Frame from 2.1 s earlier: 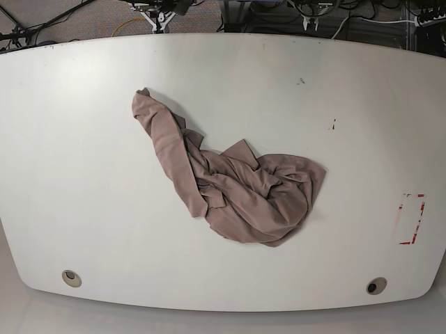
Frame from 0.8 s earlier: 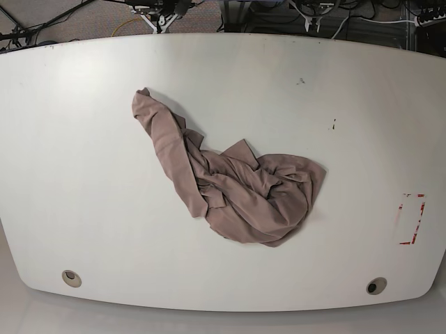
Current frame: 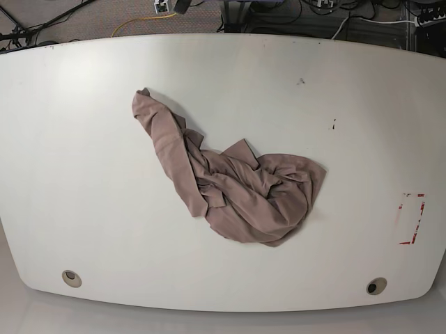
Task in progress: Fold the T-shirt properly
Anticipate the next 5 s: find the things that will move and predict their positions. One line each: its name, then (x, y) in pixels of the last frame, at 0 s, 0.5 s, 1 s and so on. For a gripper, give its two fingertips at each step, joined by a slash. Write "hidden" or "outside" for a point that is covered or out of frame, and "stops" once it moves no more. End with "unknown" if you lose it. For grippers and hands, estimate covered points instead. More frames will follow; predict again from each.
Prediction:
robot's left gripper: outside outside (352, 13)/(335, 9) (377, 33)/(351, 31) (379, 40)/(349, 38) (378, 56)/(348, 56) (380, 75)/(350, 76) (369, 96)/(337, 94) (365, 155)/(334, 156) (331, 185)/(303, 184) (323, 193)/(299, 193)
robot's right gripper: outside outside (153, 16)/(145, 17) (154, 56)/(146, 58) (158, 104)/(135, 112) (181, 123)/(159, 136) (187, 137)/(166, 148) (174, 153)/(171, 154) (173, 150)/(170, 152) (173, 144)/(170, 145) (172, 144)/(169, 145)

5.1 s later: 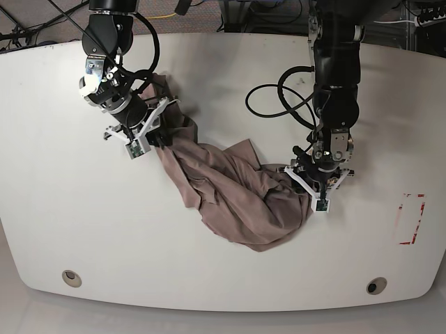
dusty pink T-shirt: (231, 182) (232, 185) (240, 193) (254, 245) (247, 223) (240, 202) (254, 173) (264, 160) (267, 159) (263, 156) (253, 149)
robot's left gripper: (319, 194)/(301, 194) (346, 192)/(345, 192) (392, 207)/(391, 207) (416, 269)/(415, 269) (437, 296)/(435, 296) (399, 210)/(398, 210) (396, 156)/(395, 156) (403, 135)/(402, 134) (402, 132)/(401, 131) (402, 132)/(401, 131) (401, 128)/(400, 127)
robot's right gripper: (168, 145)/(165, 146) (148, 179)/(144, 180) (140, 233)/(137, 233) (122, 306)/(119, 307) outside (128, 215)/(125, 216) (150, 139)/(131, 147) (154, 116)/(130, 124) (166, 127)/(141, 138) (142, 137)/(140, 137) (106, 123)/(105, 123)

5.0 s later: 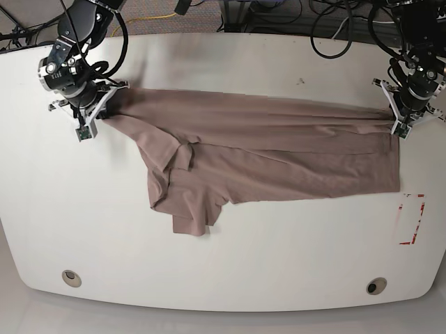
dusty pink T-shirt: (252, 148) (250, 136) (255, 129) stops
robot's left gripper: (401, 128)/(400, 127) (406, 119)/(405, 118) (420, 115)/(397, 105) (420, 129)/(398, 123) (429, 136)/(407, 132) (421, 155)/(400, 154) (425, 159)/(404, 158) (425, 158)/(404, 157) (408, 170)/(388, 170) (418, 182)/(399, 186) (413, 184)/(395, 189)
robot's right gripper: (104, 120)/(102, 120) (106, 93)/(105, 93) (123, 86)/(122, 87) (122, 86)/(121, 86) (122, 89)/(121, 90) (130, 94)/(105, 99) (140, 152)/(114, 156) (182, 173)/(159, 180) (173, 172)/(150, 179) (176, 174)/(154, 177) (164, 173)/(163, 173)

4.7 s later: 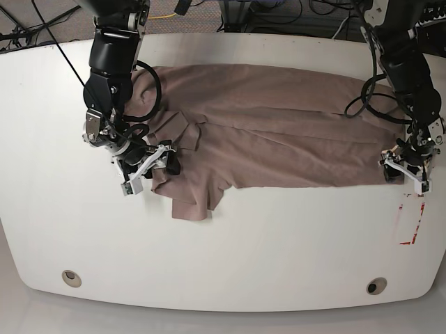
dusty pink T-shirt: (256, 129) (256, 130) (256, 130) (256, 130) (254, 131) (250, 142) (244, 185) (244, 254) (250, 280) (257, 226) (247, 177)
robot's left gripper: (414, 182)/(395, 187) (410, 184)/(391, 188) (399, 185)/(380, 186) (412, 178)/(393, 181) (401, 182)/(391, 183) (393, 193)/(392, 193) (401, 237)/(401, 237) (434, 313)/(433, 313) outside (422, 250)/(421, 249) (400, 161)/(399, 160)
robot's right gripper: (176, 176)/(155, 178) (165, 173)/(163, 173) (164, 175)/(163, 175) (168, 175)/(166, 176) (167, 175)/(166, 176) (160, 183)/(158, 184) (133, 236)/(131, 237) (112, 328)/(110, 330) outside (89, 257)/(87, 258) (101, 161)/(99, 162)

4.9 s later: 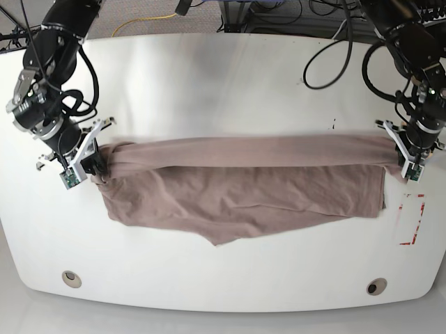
dusty pink T-shirt: (245, 182) (254, 154) (262, 127) (263, 121) (263, 121) (263, 121) (264, 121) (264, 121) (264, 122) (263, 119) (259, 130)
robot's left gripper: (407, 176)/(406, 176) (410, 115)/(410, 115) (414, 82)/(413, 82) (412, 86)/(391, 76) (436, 139)/(414, 133) (445, 173)/(423, 172) (443, 184)/(424, 189) (414, 179)/(397, 182) (408, 184)/(394, 186) (385, 187)/(384, 187) (396, 190)/(395, 190)
robot's right gripper: (103, 178)/(101, 179) (113, 107)/(111, 108) (124, 76)/(111, 81) (119, 104)/(97, 110) (118, 153)/(96, 155) (134, 176)/(116, 175) (152, 178)/(137, 177) (153, 178)/(139, 177) (147, 175)/(145, 175) (142, 171)/(141, 171) (131, 178)/(130, 178)

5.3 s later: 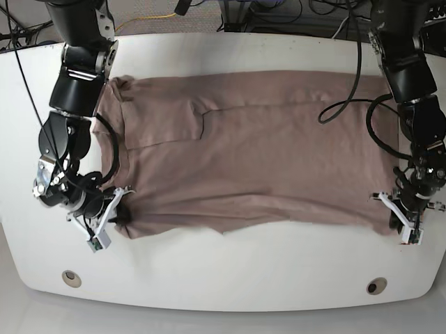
dusty pink T-shirt: (255, 152) (252, 188) (249, 225) (247, 229) (245, 183) (244, 154) (244, 149) (244, 145) (244, 145) (245, 143) (254, 123)
robot's left gripper: (398, 231)/(397, 231) (438, 310)/(438, 310) outside (427, 219)/(426, 219) (416, 143)/(415, 143) (410, 109)/(409, 108) (427, 105)/(408, 97) (422, 138)/(405, 133) (398, 117)/(382, 112) (403, 107)/(388, 103) (415, 85)/(399, 80)
robot's right gripper: (128, 217)/(126, 218) (93, 297)/(91, 298) outside (93, 206)/(92, 206) (109, 131)/(108, 131) (122, 91)/(113, 95) (130, 66)/(107, 79) (115, 91)/(90, 101) (131, 90)/(121, 93) (114, 76)/(104, 79) (107, 67)/(96, 72)

